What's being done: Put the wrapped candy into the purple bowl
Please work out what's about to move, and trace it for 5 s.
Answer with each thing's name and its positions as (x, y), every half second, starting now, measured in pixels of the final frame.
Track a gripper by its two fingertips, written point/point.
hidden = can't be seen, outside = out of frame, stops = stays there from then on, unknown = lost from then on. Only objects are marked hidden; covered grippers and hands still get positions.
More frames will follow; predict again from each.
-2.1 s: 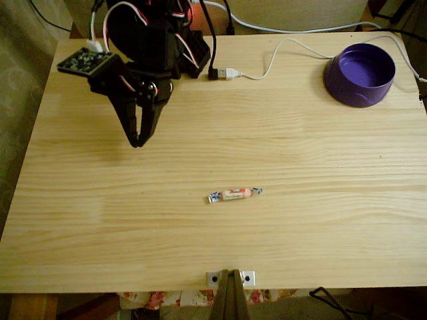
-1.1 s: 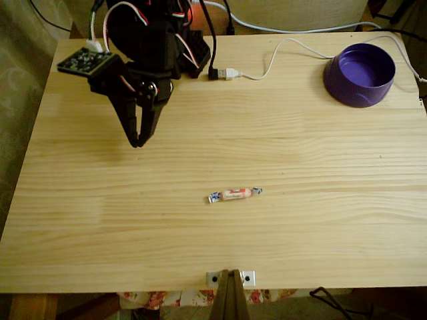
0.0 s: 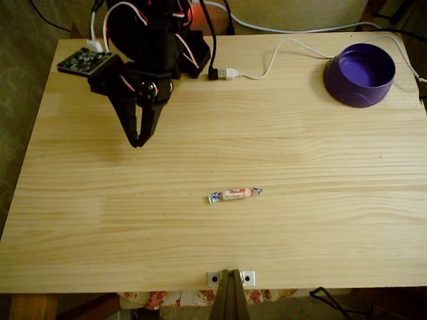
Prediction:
gripper: (140, 148)/(141, 148) (143, 149)/(145, 149) (134, 149)/(136, 150) (110, 152)/(112, 152) (114, 187)/(117, 187) (177, 196)/(181, 192) (216, 192)/(218, 184) (216, 187)/(216, 178) (240, 205)/(240, 183) (229, 208)/(230, 188) (226, 204)/(229, 186)

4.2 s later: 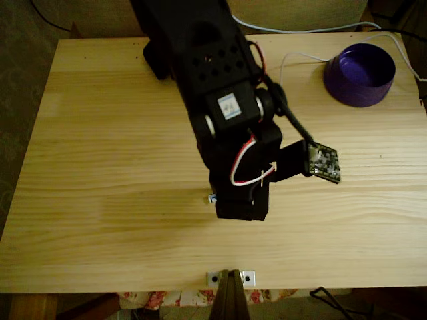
wrapped candy: (236, 195) (237, 196) (238, 198) (242, 196) (255, 180) (286, 139) (348, 68) (388, 30) (392, 36) (396, 42) (363, 67)
gripper: (239, 206)/(239, 186) (227, 205)/(228, 185) (229, 207)/(231, 193) (229, 201)/(231, 191) (240, 190)/(245, 180) (267, 151)/(273, 141) (344, 60)/(349, 49) (380, 36)/(382, 25) (392, 39)/(392, 29) (401, 42)/(401, 32) (403, 38)/(403, 26)

